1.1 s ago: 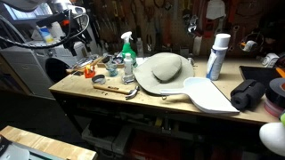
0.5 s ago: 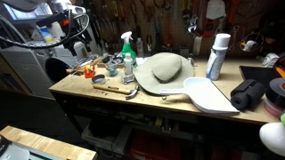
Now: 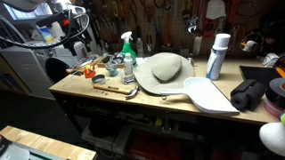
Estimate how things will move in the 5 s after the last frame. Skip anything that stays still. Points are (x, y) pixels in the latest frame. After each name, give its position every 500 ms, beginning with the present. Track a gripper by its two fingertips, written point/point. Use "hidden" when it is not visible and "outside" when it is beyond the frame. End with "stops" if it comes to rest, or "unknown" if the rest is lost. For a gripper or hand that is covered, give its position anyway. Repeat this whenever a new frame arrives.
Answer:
small round metal tin: (98, 80) (98, 80) (98, 80) (98, 80) (98, 80) (98, 80) (98, 80) (100, 80) (101, 81) (95, 81) (92, 78)
gripper: (90, 52)/(77, 56) (90, 52)/(77, 56) (85, 58)/(72, 59) (92, 68)/(82, 65) (96, 68)/(87, 64) (96, 75)/(88, 70) (105, 78)/(97, 72) (111, 78)/(103, 75) (103, 84)/(99, 82) (98, 84)/(95, 83) (95, 81)/(95, 81)

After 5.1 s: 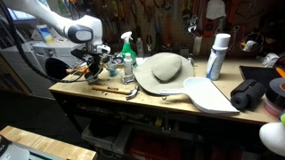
small round metal tin: (91, 77) (86, 62) (83, 51) (90, 47) (103, 47) (107, 58) (108, 60) stops
gripper: (96, 79)/(95, 79) (89, 64)/(89, 64) (81, 57)/(81, 57) (91, 51)/(91, 51) (102, 48)/(102, 47) (108, 60)/(108, 60) (104, 59)/(104, 59) (100, 54)/(100, 54) (103, 57)/(103, 56) (106, 59)/(105, 56) (105, 52)/(101, 45)

